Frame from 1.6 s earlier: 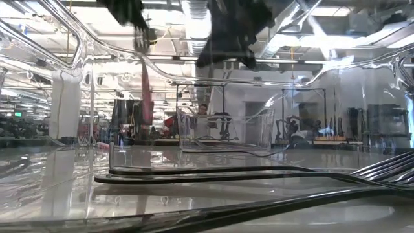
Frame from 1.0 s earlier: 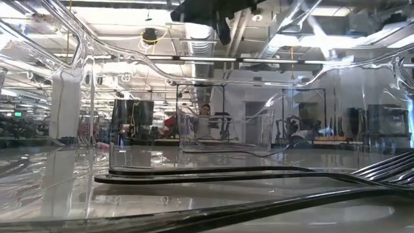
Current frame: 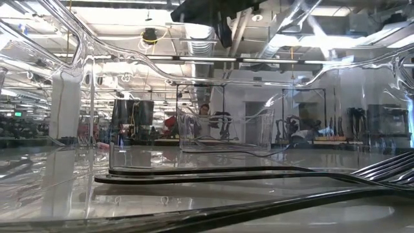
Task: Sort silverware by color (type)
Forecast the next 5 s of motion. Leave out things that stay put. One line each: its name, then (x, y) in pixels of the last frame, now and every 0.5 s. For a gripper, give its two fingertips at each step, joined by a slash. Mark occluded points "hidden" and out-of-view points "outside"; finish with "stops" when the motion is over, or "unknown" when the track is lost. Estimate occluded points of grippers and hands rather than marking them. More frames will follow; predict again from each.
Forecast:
robot's left gripper: outside outside outside outside (115, 22)/outside (137, 92)/(139, 86) (102, 131)/(102, 132) (96, 133)/(93, 135) (94, 123)/(92, 124) (110, 101)/(108, 98) (89, 107)/(88, 102)
robot's right gripper: (173, 16)/(174, 18) (175, 19)/(176, 22) (177, 25)/(177, 27) (177, 25)/(178, 28) (176, 24)/(177, 26) (180, 19)/(181, 23) (199, 25)/(200, 28) (198, 31)/(199, 34) (197, 34)/(198, 37) (197, 34)/(198, 37) (242, 69)/(242, 71)

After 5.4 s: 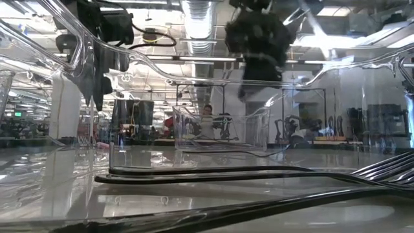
metal fork: (238, 152) (240, 116) (242, 80) (243, 52) hidden (240, 47) (243, 174) stops
robot's left gripper: (95, 108)/(94, 100) (92, 103)/(88, 93) (86, 95)/(80, 84) (102, 71)/(97, 63) (102, 69)/(94, 62) (99, 70)/(88, 61) (98, 70)/(88, 62) (101, 118)/(100, 115) (112, 137)/(111, 139) (97, 133)/(93, 137) (113, 112)/(111, 112)
robot's right gripper: (242, 96)/(244, 99) (238, 157)/(243, 153) (247, 158)/(248, 158) (242, 28)/(242, 29) outside (329, 12)/(325, 20) outside/(298, 5) outside outside outside outside

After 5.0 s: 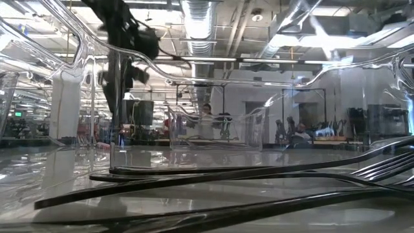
pink plastic utensil: (103, 146) (103, 146) (103, 146) (104, 146) (126, 127) (138, 76) hidden hidden hidden hidden hidden
robot's left gripper: (113, 112)/(111, 112) (94, 127)/(81, 125) (99, 140)/(85, 141) (97, 149)/(89, 150) (115, 133)/(113, 133) (136, 87)/(135, 87) outside outside outside outside outside

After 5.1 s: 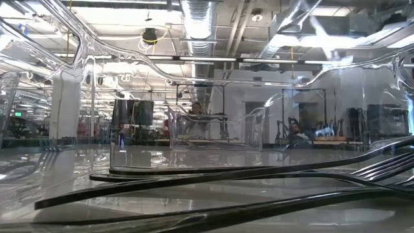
teal plastic fork: (59, 146) (59, 146) (59, 146) (59, 146) (59, 146) (60, 146) (82, 129) (167, 57) (210, 31) (227, 31) (211, 77)
robot's left gripper: outside outside (131, 58)/(117, 56) (97, 99)/(79, 98) (62, 126)/(41, 123) (53, 150)/(31, 148) (79, 145)/(78, 145) (172, 43)/(172, 43) outside (223, 44)/(223, 44) (212, 85)/(212, 85)

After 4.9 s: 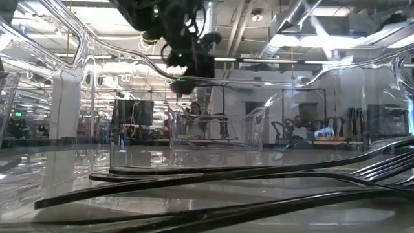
teal plastic fork: (208, 72) (220, 94) (218, 124) (217, 142) stops
robot's left gripper: (214, 79)/(214, 79) (205, 87)/(205, 87) (205, 90)/(206, 85) (221, 63)/(223, 56) (206, 22)/(210, 14) outside outside (100, 12)/(100, 12) (105, 14)/(105, 14) (108, 30)/(108, 30) (105, 40)/(105, 40)
robot's right gripper: outside outside outside outside outside outside outside (291, 24)/(291, 24) (309, 55)/(309, 55) (317, 71)/(317, 71) (323, 70)/(323, 71)

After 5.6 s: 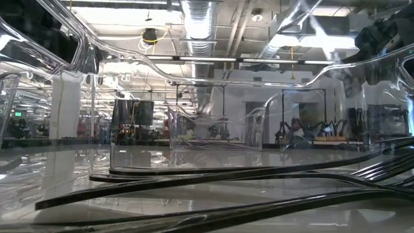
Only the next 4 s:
robot's left gripper: (105, 52)/(105, 52) (107, 65)/(107, 65) stops

